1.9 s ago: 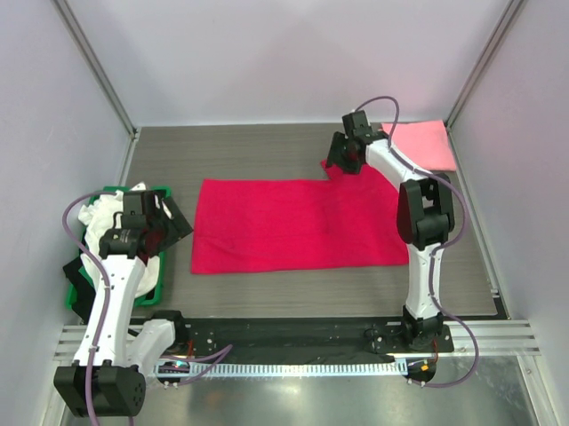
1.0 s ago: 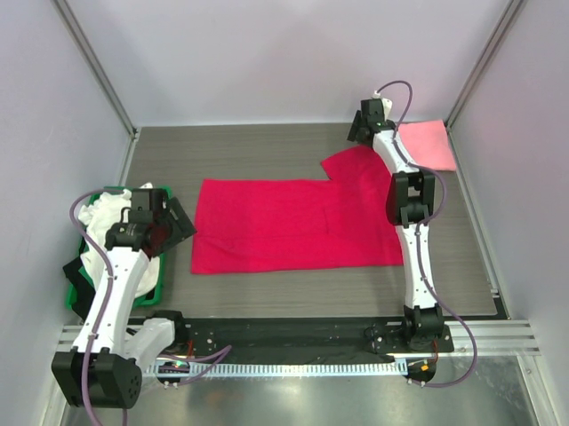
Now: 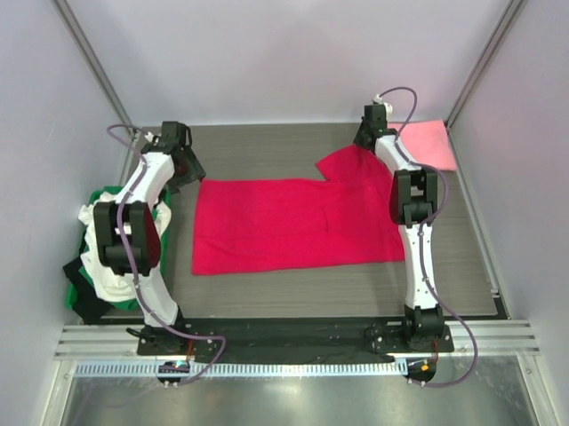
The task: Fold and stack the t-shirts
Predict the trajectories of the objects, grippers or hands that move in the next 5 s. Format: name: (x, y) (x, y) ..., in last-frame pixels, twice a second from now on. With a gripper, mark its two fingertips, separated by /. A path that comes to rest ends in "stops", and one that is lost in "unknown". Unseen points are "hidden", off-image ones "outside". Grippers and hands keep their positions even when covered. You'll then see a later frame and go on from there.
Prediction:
red t-shirt: (307, 217) (307, 217) (307, 217) (307, 217) (307, 218) (308, 220) (309, 224) (307, 230) (304, 234) (302, 237) (301, 238)
robot's left gripper: (182, 190)/(199, 180) (194, 182)/(210, 175) (199, 182)/(209, 177) (206, 182)/(211, 180) (207, 185)/(207, 185) (202, 188)/(202, 188) (201, 206)/(201, 206) (200, 214)/(200, 214) (195, 209)/(195, 209) (189, 217)/(194, 215) (184, 217)/(208, 209)
robot's right gripper: (357, 142)/(357, 142) (352, 142)/(352, 142) (352, 142)/(352, 142) (351, 142)/(351, 142) (350, 146)/(350, 146) (353, 159)/(353, 159) (368, 174)/(368, 174) (386, 192)/(386, 192) (394, 202)/(394, 202) (403, 223)/(405, 224) (386, 220)/(410, 233)

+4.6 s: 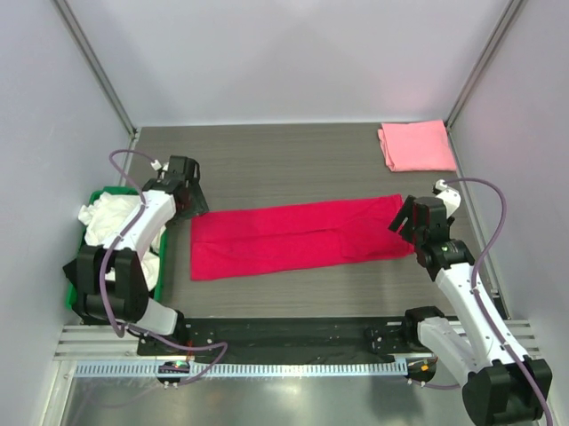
red t-shirt: (302, 237) (301, 238) (302, 237) (301, 222) (313, 228) (312, 227) (312, 227) (312, 227) (312, 227) (312, 227) (311, 219)
robot's left gripper: (178, 222)/(200, 213) (202, 218)/(226, 214) (216, 237)/(237, 235) (250, 273)/(270, 270) (305, 292)/(325, 289) (274, 274)/(298, 272) (252, 296)/(274, 291) (260, 305)/(280, 299) (264, 311)/(282, 305) (277, 311)/(282, 309) (286, 290)/(286, 290)
robot's right gripper: (396, 220)/(419, 232) (374, 221)/(396, 233) (358, 220)/(379, 232) (330, 157)/(349, 169) (297, 141)/(317, 150) (305, 140)/(326, 150) (337, 248)/(363, 259) (348, 293)/(360, 298) (348, 306)/(355, 309) (353, 309)/(355, 310) (349, 282)/(350, 282)

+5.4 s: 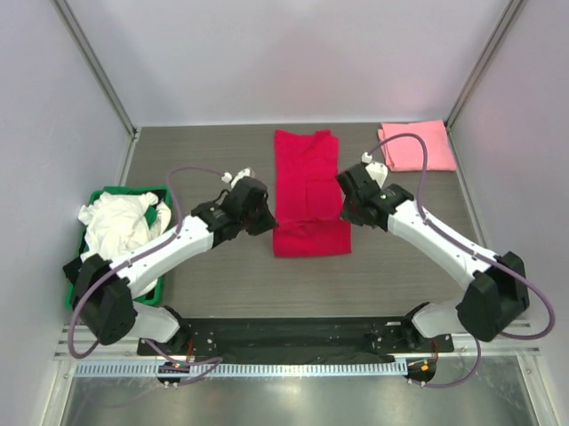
red t-shirt: (309, 196) (310, 191) (310, 190) (310, 190) (309, 190) (309, 190) (309, 193) (309, 203) (307, 222) (306, 234) (307, 233)
robot's left gripper: (277, 224)/(277, 224) (279, 203)/(279, 203) (281, 198)/(281, 198) (258, 182)/(270, 175) (250, 241)/(262, 234) (259, 246)/(270, 240) (272, 247)/(281, 241) (282, 244)/(282, 244) (291, 271)/(291, 271) (275, 262)/(275, 262) (263, 233)/(264, 232)
robot's right gripper: (347, 216)/(347, 216) (343, 193)/(344, 193) (339, 191)/(340, 192) (331, 155)/(355, 161) (337, 236)/(357, 244) (342, 237)/(345, 238) (342, 237)/(343, 238) (342, 237)/(343, 238) (350, 252)/(351, 253) (358, 246)/(359, 246) (349, 216)/(350, 216)

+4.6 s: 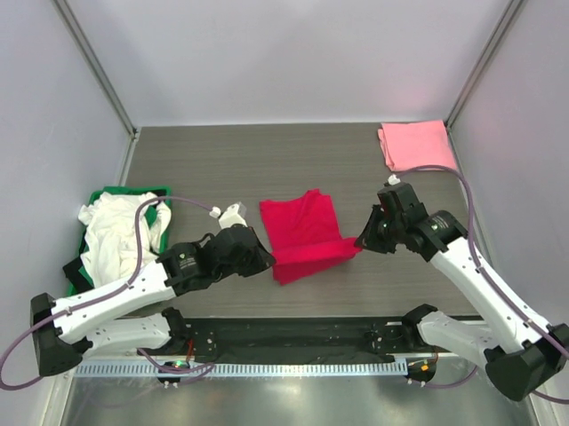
red t-shirt: (306, 236) (307, 233) (307, 225) (307, 225) (293, 226) (293, 228) (293, 228) (276, 237) (291, 230) (358, 188) (400, 143)
robot's left gripper: (273, 259)/(274, 259) (262, 228)/(263, 228) (251, 208)/(261, 201) (248, 221)/(261, 214) (245, 244)/(258, 238) (214, 231)/(231, 228) (195, 241)/(215, 238) stops
robot's right gripper: (357, 243)/(358, 244) (348, 211)/(349, 212) (326, 179)/(340, 183) (337, 215)/(353, 219) (311, 259)/(323, 260) (327, 224)/(350, 232) (323, 208)/(339, 215) (299, 217)/(303, 219) (317, 211)/(318, 211) (380, 161)/(381, 160) (415, 117)/(416, 116)

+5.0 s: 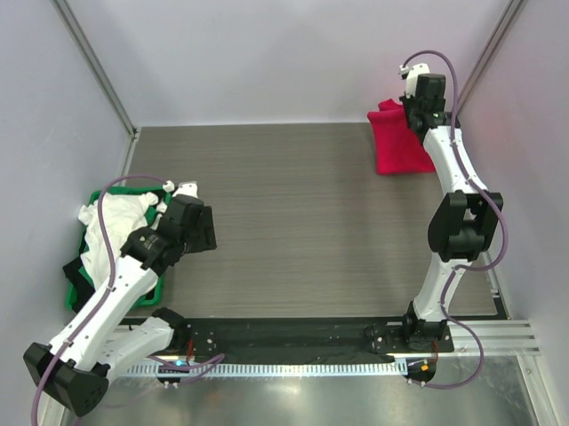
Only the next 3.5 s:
red t-shirt: (403, 139) (406, 143) (412, 142) stops
robot's left gripper: (194, 240)/(213, 237) (195, 241)/(215, 239) (196, 242)/(215, 240) (195, 241)/(214, 239) (192, 240)/(211, 238) (191, 240)/(210, 237) (190, 240)/(210, 237) (181, 240)/(211, 235)
robot's right gripper: (416, 115)/(417, 115) (421, 113)/(422, 113) (423, 112)/(424, 112) (426, 98)/(454, 102) (391, 116)/(394, 118) (377, 158)/(377, 158) (375, 132)/(376, 140) (289, 205)/(306, 205)

